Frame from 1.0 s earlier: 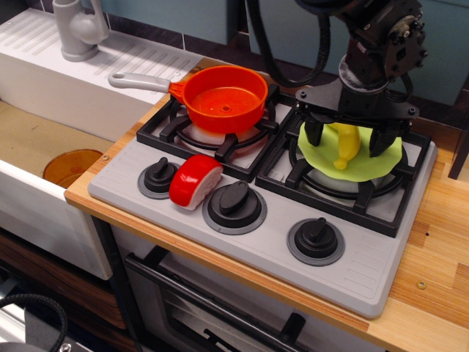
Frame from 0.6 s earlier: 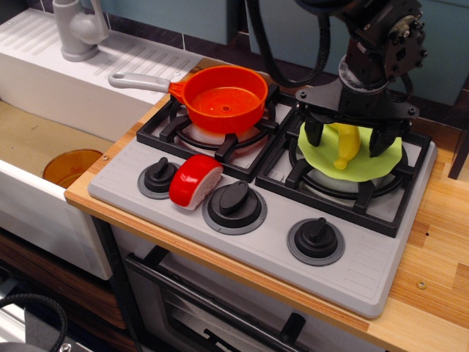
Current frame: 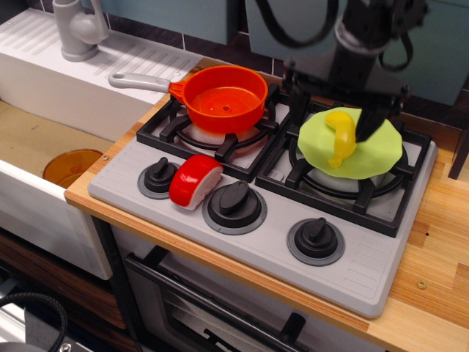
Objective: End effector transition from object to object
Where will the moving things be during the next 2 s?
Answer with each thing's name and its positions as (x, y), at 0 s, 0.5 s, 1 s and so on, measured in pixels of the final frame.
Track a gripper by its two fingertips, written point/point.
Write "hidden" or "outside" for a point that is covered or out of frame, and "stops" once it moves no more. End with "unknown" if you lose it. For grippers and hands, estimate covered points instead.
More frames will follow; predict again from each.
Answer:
black robot gripper: (296, 125)/(361, 141) (256, 114)/(319, 133) (207, 135)/(267, 150) (190, 151)/(250, 166) (173, 167)/(232, 183)

